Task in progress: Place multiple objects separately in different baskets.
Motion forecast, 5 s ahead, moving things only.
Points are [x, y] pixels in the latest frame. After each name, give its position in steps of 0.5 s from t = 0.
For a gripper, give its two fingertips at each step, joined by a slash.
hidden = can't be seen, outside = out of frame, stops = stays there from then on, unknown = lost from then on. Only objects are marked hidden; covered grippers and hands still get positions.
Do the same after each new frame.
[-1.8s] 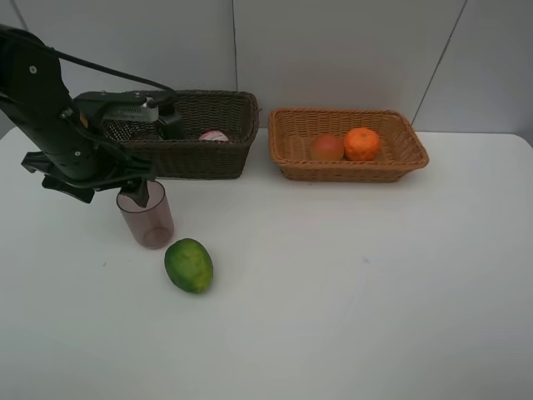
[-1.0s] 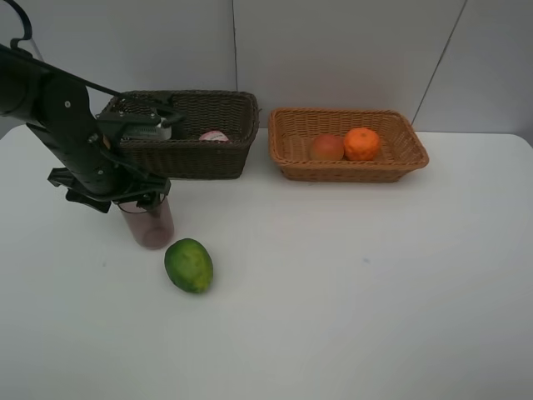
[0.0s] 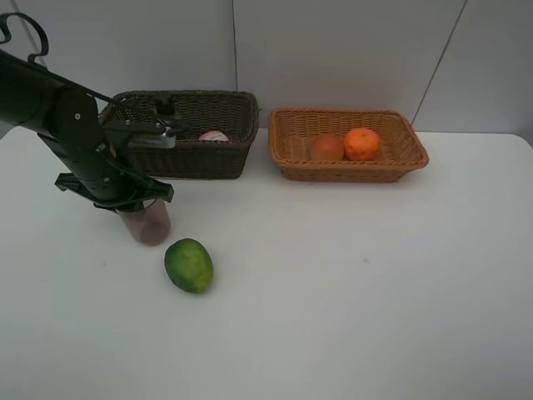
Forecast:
translucent purple cup: [144, 213] [144, 213] [130, 160] [97, 98] [116, 109] [131, 121] hidden hidden hidden hidden hidden
black robot gripper: [126, 217]/[137, 214] [126, 217]/[137, 214] [105, 164]/[119, 157] [71, 101]/[85, 96] [91, 113]/[106, 111] [86, 118]/[124, 115] [95, 144]/[147, 142] [116, 185]/[174, 184] [136, 228]/[200, 226] [153, 263]/[216, 256] [156, 271]/[214, 265]

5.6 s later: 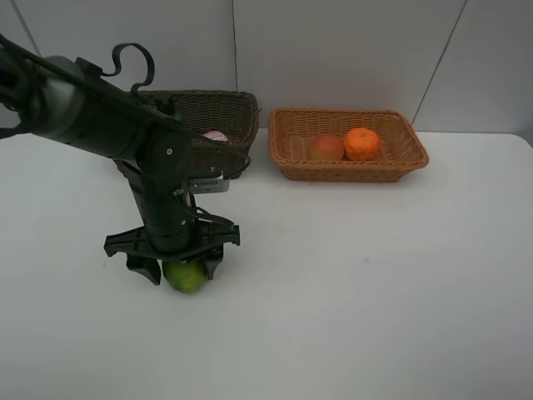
green mango: [185, 267] [195, 248] [204, 229] [247, 161] [265, 156] [282, 151] [297, 147] stops
black robot gripper: [157, 284]/[210, 279] [168, 264]/[220, 261] [180, 244]/[229, 243] [226, 172]/[271, 173] [246, 164]/[288, 165] [265, 157]/[304, 157] [276, 145]/[314, 146] [242, 109]/[289, 119] [82, 70]/[150, 80] outside outside

